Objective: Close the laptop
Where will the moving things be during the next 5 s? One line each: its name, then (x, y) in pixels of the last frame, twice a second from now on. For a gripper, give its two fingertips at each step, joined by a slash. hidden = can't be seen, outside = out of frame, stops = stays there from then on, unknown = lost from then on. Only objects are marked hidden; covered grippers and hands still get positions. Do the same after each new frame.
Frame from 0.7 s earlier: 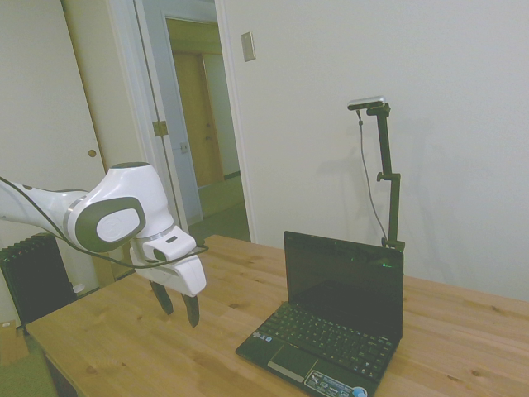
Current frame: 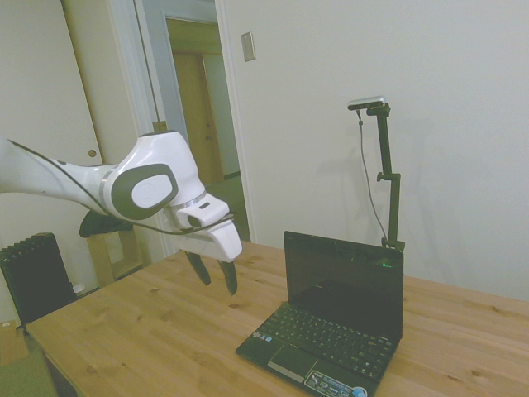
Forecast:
black laptop: (331, 316) (331, 316) (331, 316) (331, 316) (331, 316) (331, 316) (331, 316) (331, 316) (330, 317) (328, 320) (323, 332)
gripper: (233, 291)/(209, 283) (271, 239)/(247, 235) (304, 210)/(280, 208) (342, 214)/(314, 211) (356, 229)/(326, 225) (365, 236)/(335, 231) (362, 238)/(340, 234) (359, 241)/(347, 239) (347, 248)/(346, 248) (334, 252)/(334, 252) (307, 272)/(307, 272)

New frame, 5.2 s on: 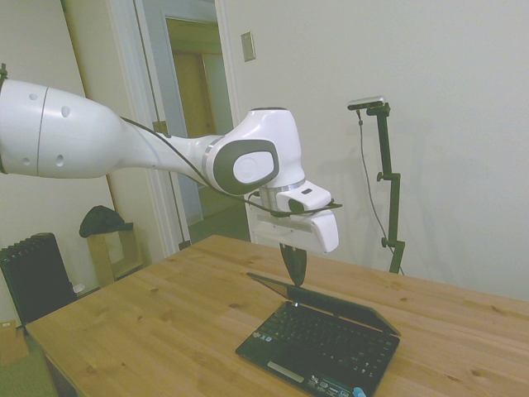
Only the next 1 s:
black laptop: (321, 339) (320, 345) (319, 351)
gripper: (300, 283)/(300, 283) (283, 309)/(283, 309) (279, 339)/(279, 339)

